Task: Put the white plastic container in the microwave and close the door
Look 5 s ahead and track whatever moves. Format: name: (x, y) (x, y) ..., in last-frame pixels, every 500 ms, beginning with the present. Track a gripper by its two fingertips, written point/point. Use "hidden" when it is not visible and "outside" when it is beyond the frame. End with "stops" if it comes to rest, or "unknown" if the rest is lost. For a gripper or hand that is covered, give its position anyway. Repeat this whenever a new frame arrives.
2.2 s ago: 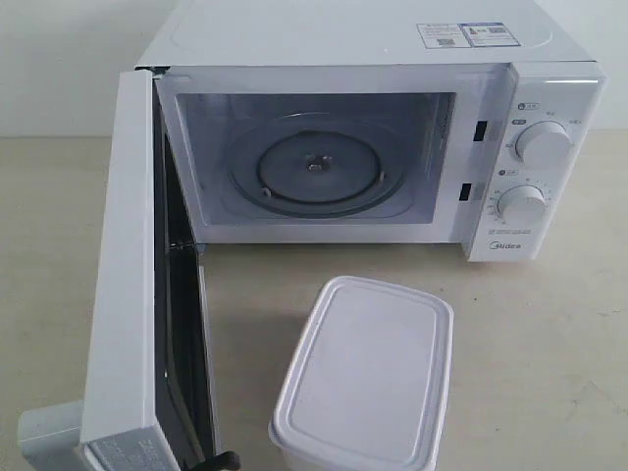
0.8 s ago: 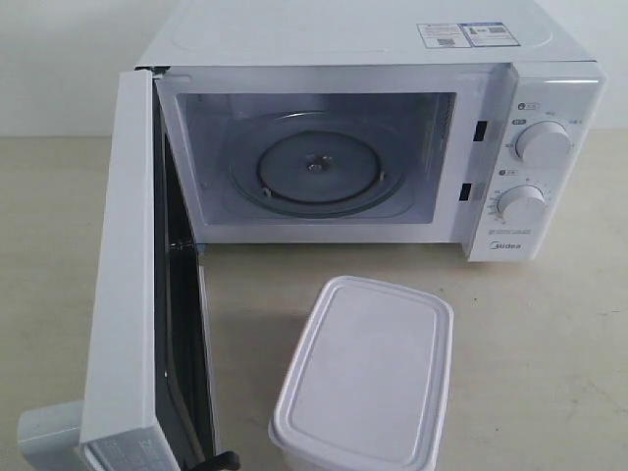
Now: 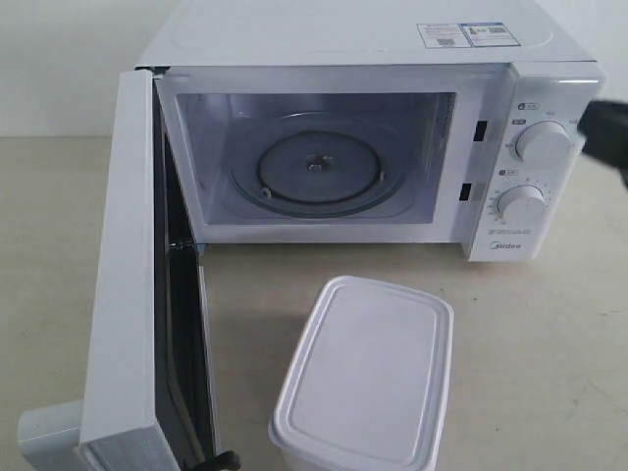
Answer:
white plastic container: (362, 380) (362, 380) (362, 380) (362, 380) (362, 380) (357, 378) (338, 365) (318, 349) (301, 337) (245, 336) (263, 289)
white microwave door: (149, 292) (149, 292) (149, 292) (149, 292) (149, 292) (149, 292) (149, 292) (149, 292) (149, 292) (85, 289) (74, 287)
robot's right gripper: (586, 116)/(586, 116) (484, 350)/(484, 350) (416, 371)/(416, 371) (469, 346)/(469, 346) (448, 375)/(467, 407) (416, 368)/(440, 397) (414, 370)/(416, 372) (396, 326)/(397, 329) (385, 332)/(386, 335) (329, 326)/(330, 329) (346, 293)/(347, 296)

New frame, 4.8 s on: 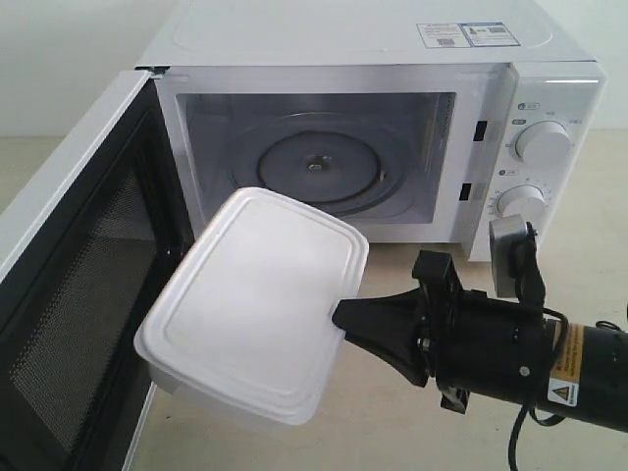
white plastic container: (252, 309) (279, 260) (298, 199) (323, 175) (333, 203) (333, 219) (331, 232) (327, 239) (319, 222) (318, 205) (326, 183)
robot's right gripper: (336, 313)/(337, 316) (355, 274)/(356, 277) (382, 210)/(383, 214) (407, 199)/(408, 203) (416, 219)/(417, 223) (437, 270)/(439, 274) (429, 250)/(432, 253) (380, 257)/(382, 261) (363, 230)/(364, 233) (353, 230)/(354, 234) (339, 202)/(340, 205)

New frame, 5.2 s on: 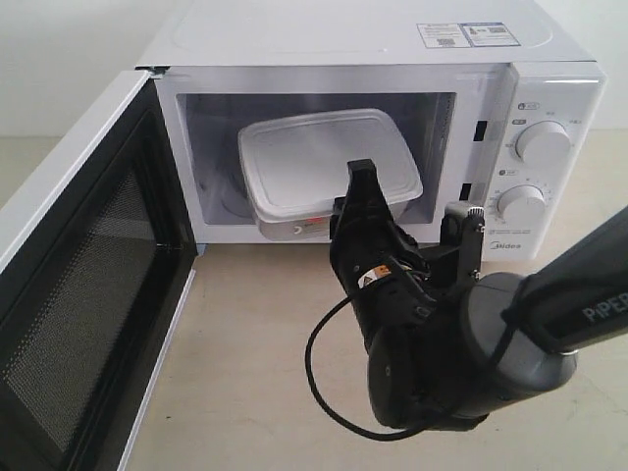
white plastic container: (329, 174) (336, 162) (322, 154) (321, 160) (324, 169) (324, 169) (321, 162) (318, 154) stops
robot's right gripper: (344, 204)/(344, 207) (345, 185)/(345, 188) (335, 183)/(336, 187) (333, 164)/(336, 188) (332, 183)/(338, 209) (308, 226)/(308, 226) (308, 205)/(308, 205) (311, 186)/(311, 186) (345, 236)/(345, 236) (359, 386)/(359, 386) (440, 466)/(440, 466)

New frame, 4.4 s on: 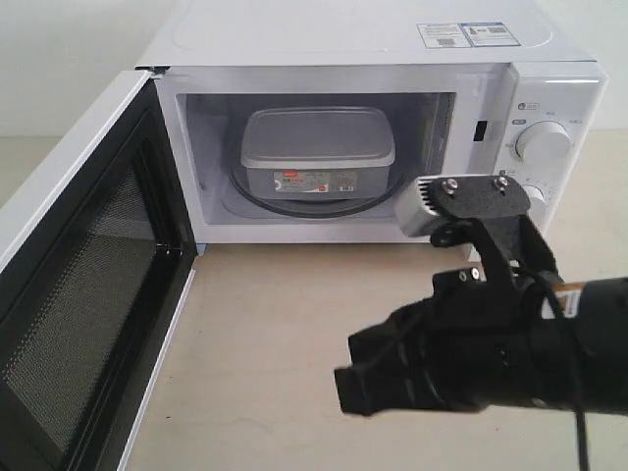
white microwave door: (76, 287) (76, 287) (76, 287) (76, 287) (76, 287) (76, 287) (76, 287) (97, 290) (188, 276) (292, 253) (298, 250)
robot's left gripper: outside outside outside outside outside outside outside (3, 316)/(7, 317) (159, 280)/(161, 281) (213, 139)/(215, 139) (218, 164)/(221, 164)
robot's right gripper: (354, 334)/(354, 334) outside (479, 450)/(479, 450) outside outside outside (501, 434)/(501, 434) (578, 138)/(578, 138) outside outside (583, 212)/(583, 212)

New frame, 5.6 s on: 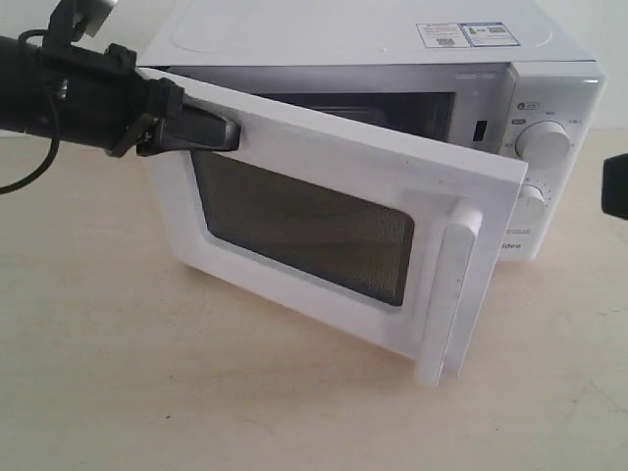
white microwave door: (321, 215) (326, 178) stops
robot's left gripper: (252, 139)/(254, 139) (242, 124)/(244, 124) (153, 74)/(156, 75) (113, 74)/(115, 75) (85, 65)/(86, 67) (85, 65)/(86, 67) (85, 65)/(86, 67) (85, 50)/(87, 51) outside outside outside
robot's right gripper: (601, 177)/(601, 177) (459, 184)/(459, 184) (403, 138)/(403, 138) (396, 139)/(396, 139) (467, 242)/(467, 242) (390, 196)/(390, 196) (435, 134)/(435, 134) (393, 120)/(393, 120) (391, 113)/(391, 113) (404, 97)/(404, 97) (409, 93)/(409, 93)

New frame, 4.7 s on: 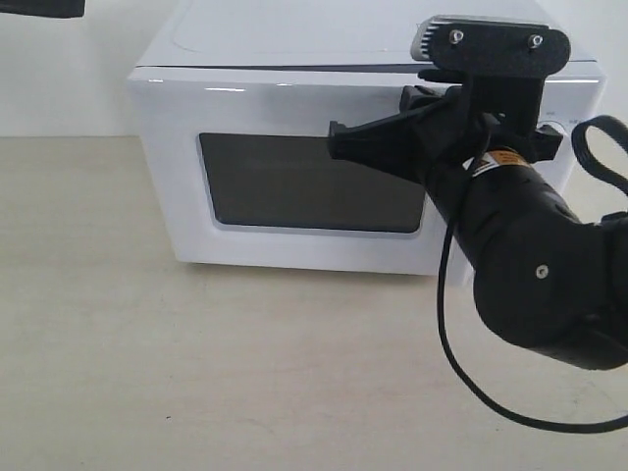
robot's left gripper: outside outside outside (98, 1)/(100, 1) (98, 2)/(100, 2) outside outside (99, 2)/(101, 2) outside stops
robot's right gripper: (409, 96)/(409, 96) (412, 84)/(412, 84) (405, 65)/(405, 65) (398, 116)/(398, 116) (409, 123)/(409, 123) (404, 106)/(404, 106) (410, 100)/(410, 100) (432, 82)/(432, 82) outside outside outside

